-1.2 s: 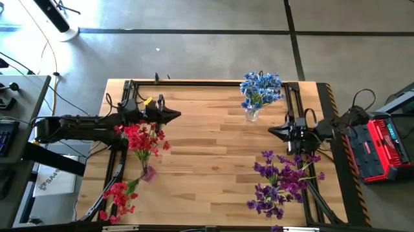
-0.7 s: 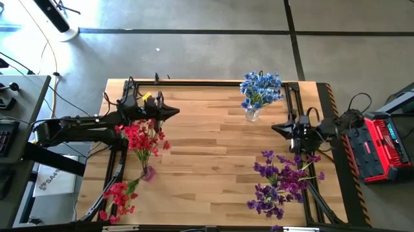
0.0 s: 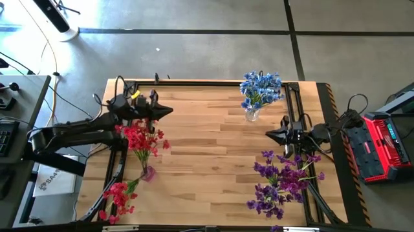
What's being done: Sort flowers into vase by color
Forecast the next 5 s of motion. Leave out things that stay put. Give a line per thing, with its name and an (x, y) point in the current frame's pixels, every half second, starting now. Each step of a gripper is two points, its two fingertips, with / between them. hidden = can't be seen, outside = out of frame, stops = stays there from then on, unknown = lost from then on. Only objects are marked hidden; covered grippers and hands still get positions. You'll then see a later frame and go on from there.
red flower bunch: (142, 142) (142, 143) (139, 143) (136, 143) (136, 145) (135, 147) stops
robot's left gripper: (175, 110)/(175, 110) (169, 118)/(169, 118) (165, 123)/(165, 123) (163, 125)/(163, 125) (163, 128)/(163, 128) (163, 131)/(163, 131) stops

